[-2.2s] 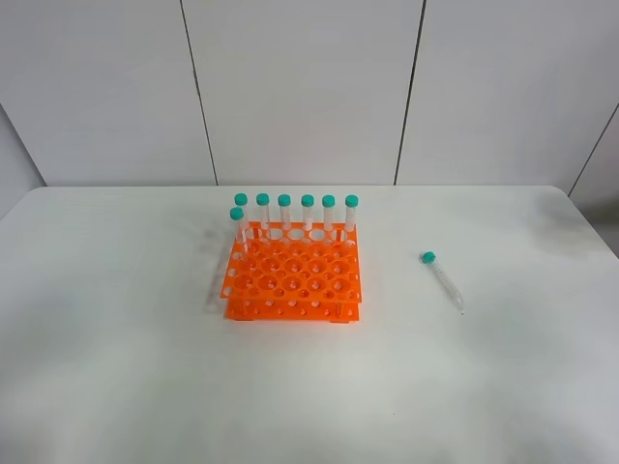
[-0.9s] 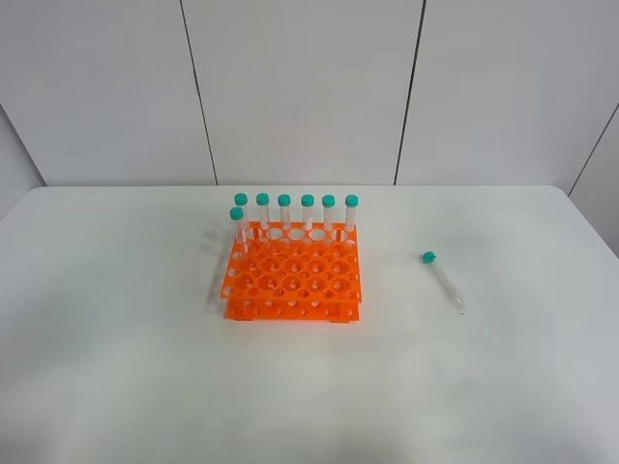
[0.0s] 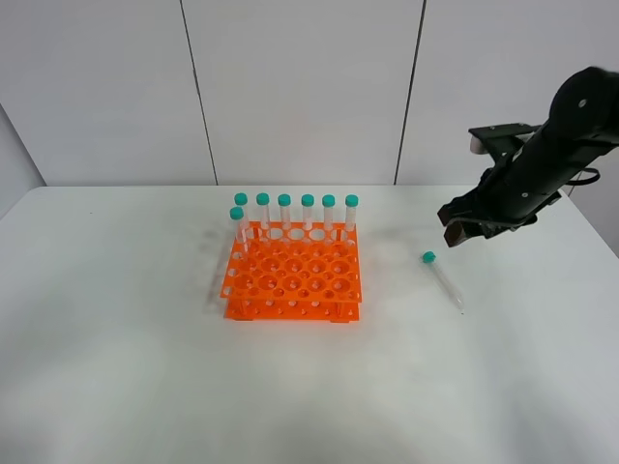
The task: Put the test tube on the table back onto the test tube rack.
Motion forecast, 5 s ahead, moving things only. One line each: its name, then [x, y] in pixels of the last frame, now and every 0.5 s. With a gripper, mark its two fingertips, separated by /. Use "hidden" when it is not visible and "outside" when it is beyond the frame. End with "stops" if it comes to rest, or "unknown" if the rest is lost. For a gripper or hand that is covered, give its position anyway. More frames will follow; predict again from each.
clear test tube with teal cap: [444, 280] [444, 280] [444, 280] [444, 280] [444, 280] [445, 280] [447, 284] [467, 221] [492, 171] [512, 210] [472, 259]
right gripper: [449, 244]/[479, 233] [446, 286]/[480, 277] [443, 298]/[476, 290] [443, 302]/[473, 295] [444, 304]/[469, 299] [450, 304]/[463, 300] [455, 308]/[467, 306] [473, 251]/[483, 247] [496, 208]/[504, 202] [513, 254]/[523, 243] [475, 305]/[492, 289]

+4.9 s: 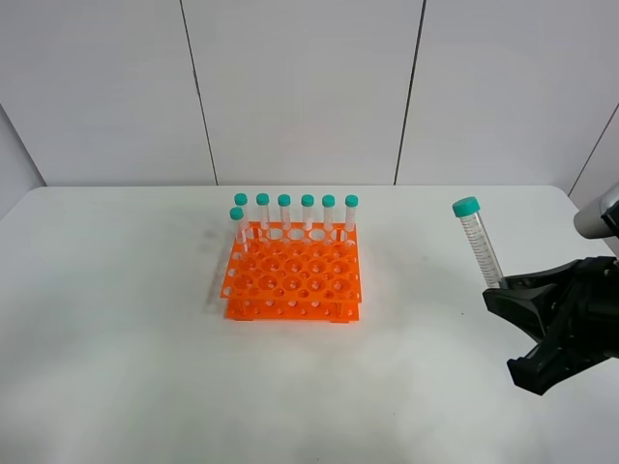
clear test tube with teal cap: [484, 255] [446, 271] [426, 287] [364, 330] [373, 304] [390, 271] [391, 269] [391, 270] [391, 278] stops
left gripper: outside outside outside outside outside outside outside outside [35, 445]/[41, 425] [170, 369]/[159, 329] [306, 293]/[277, 234]
right gripper: [486, 300]/[503, 284] [448, 319]/[465, 302] [426, 336]/[443, 318] [367, 389]/[387, 359] [376, 358]/[395, 330] [390, 326]/[410, 301] [390, 324]/[411, 300] [390, 325]/[411, 301] [392, 334]/[411, 308] stops

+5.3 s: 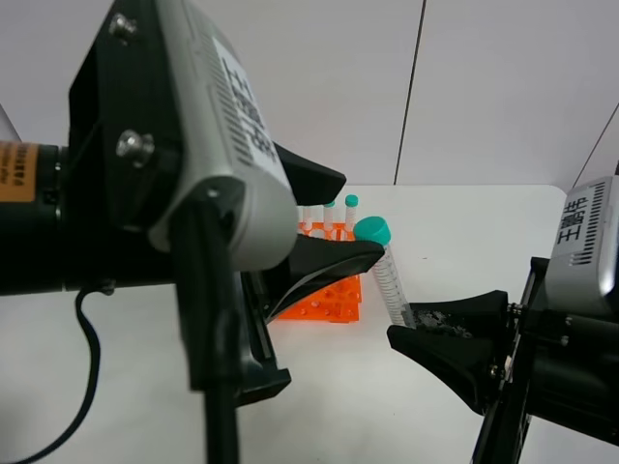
clear test tube with teal cap: [390, 281] [391, 265] [393, 251] [394, 246] [395, 241] [398, 229] [398, 218] [398, 208] [396, 206] [396, 206] [393, 200]
left gripper: [382, 250]/[343, 180] [396, 201]/[347, 146] [411, 158]/[352, 117] [428, 150]/[366, 119] [439, 145]/[371, 125] [438, 162]/[373, 141] [429, 165]/[376, 147] [423, 158]/[376, 142] [418, 149]/[382, 138] [416, 147]/[384, 138] [411, 142]/[379, 134]
right gripper: [391, 335]/[410, 310] [390, 321]/[411, 296] [389, 308]/[411, 284] [388, 306]/[411, 282] [389, 304]/[412, 280] [390, 290]/[414, 265] [390, 283]/[415, 258] [391, 277]/[417, 252] [392, 276]/[417, 251] [392, 276]/[417, 251] [421, 271]/[456, 249]

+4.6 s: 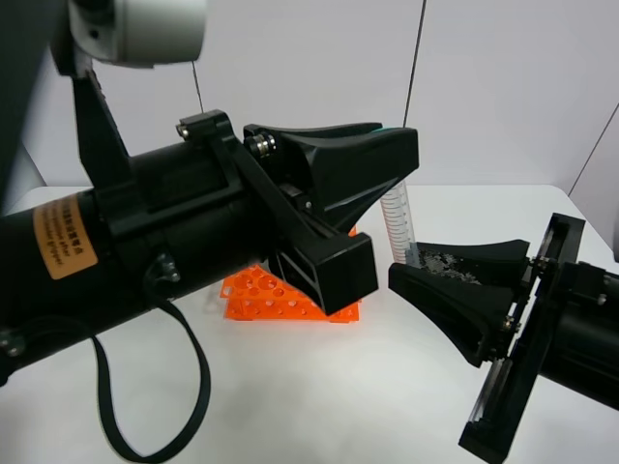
clear test tube with teal cap: [396, 206] [392, 199] [389, 191] [386, 184] [386, 188] [386, 190] [386, 192] stops
left gripper: [416, 147]/[384, 138] [409, 141]/[378, 132] [403, 135]/[372, 127] [396, 129]/[366, 121] [396, 133]/[366, 125] [396, 136]/[366, 127] [396, 138]/[366, 129] [397, 140]/[366, 130] [398, 141]/[367, 131] [402, 145]/[372, 133] [402, 145]/[372, 133]
right gripper: [392, 276]/[417, 251] [429, 270]/[466, 248] [466, 264]/[515, 244] [502, 258]/[564, 241] [571, 274]/[600, 262] [598, 309]/[602, 286] [595, 343]/[594, 303] outside outside outside outside

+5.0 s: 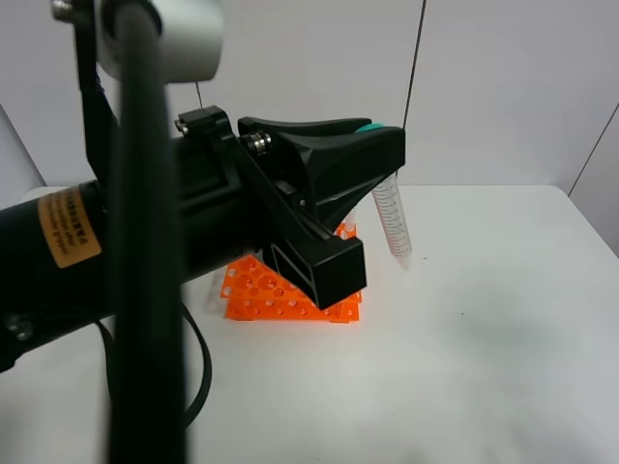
clear test tube with teal cap: [388, 195] [384, 194] [276, 161] [228, 159] [244, 184] [249, 196] [254, 208] [262, 209] [263, 213] stops
left gripper: [402, 145]/[372, 133] [398, 144]/[368, 133] [282, 117]/[261, 111] [233, 119]/[216, 115] [254, 147]/[236, 143] [259, 162]/[241, 158] [263, 176]/[246, 174] [270, 178]/[254, 175] [270, 183]/[255, 180] stops

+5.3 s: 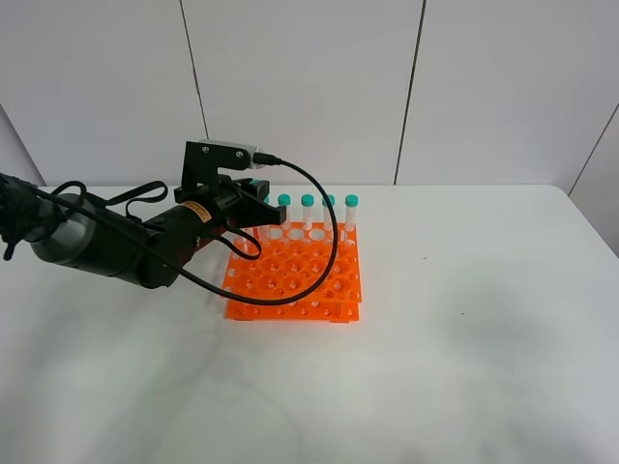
clear test tube with teal cap: [261, 217] [262, 224] [262, 230] [262, 230] [262, 230] [262, 230] [262, 237] [263, 243] stops
left gripper: [268, 187]/[252, 184] [268, 195]/[252, 192] [269, 201]/[252, 199] [269, 201]/[252, 199] [269, 201]/[252, 199] [269, 201]/[252, 199] [271, 201]/[250, 199] [272, 198]/[247, 195] [246, 180]/[224, 176] [168, 184]/[152, 176] [108, 216]/[95, 207]

